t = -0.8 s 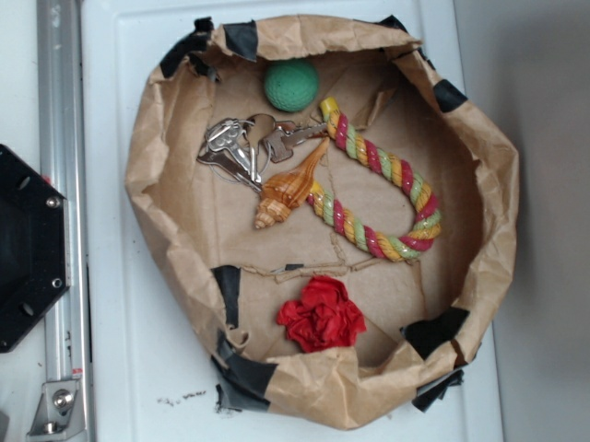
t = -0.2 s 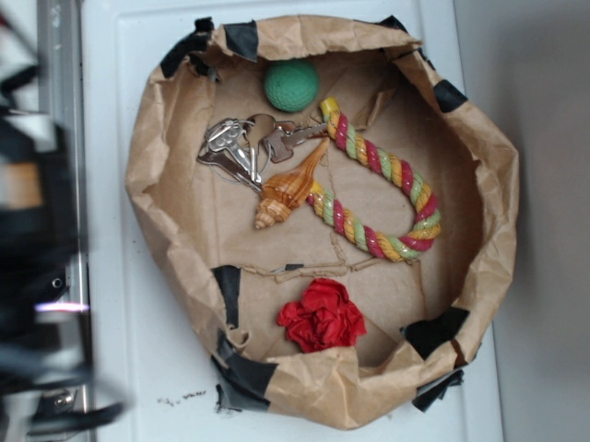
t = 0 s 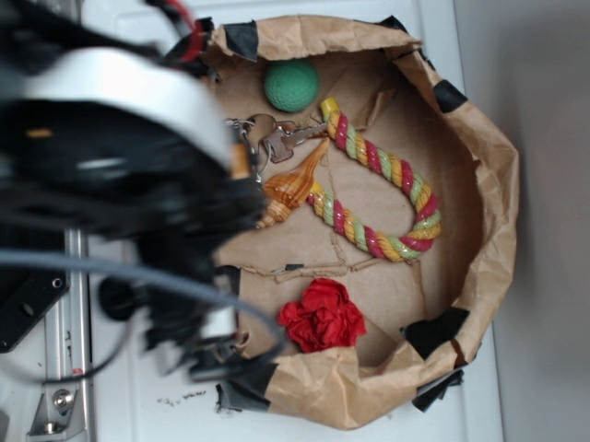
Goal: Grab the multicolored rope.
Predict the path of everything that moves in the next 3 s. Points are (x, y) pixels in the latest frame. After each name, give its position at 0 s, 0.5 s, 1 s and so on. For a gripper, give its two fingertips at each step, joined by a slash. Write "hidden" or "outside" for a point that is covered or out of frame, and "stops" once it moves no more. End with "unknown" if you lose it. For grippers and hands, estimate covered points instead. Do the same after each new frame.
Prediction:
black robot gripper: (194, 92)/(171, 249) (307, 101)/(292, 249) (347, 112)/(331, 249) (382, 143)/(361, 257) (391, 166)/(371, 265) (391, 184)/(374, 272) (391, 195)/(376, 276)

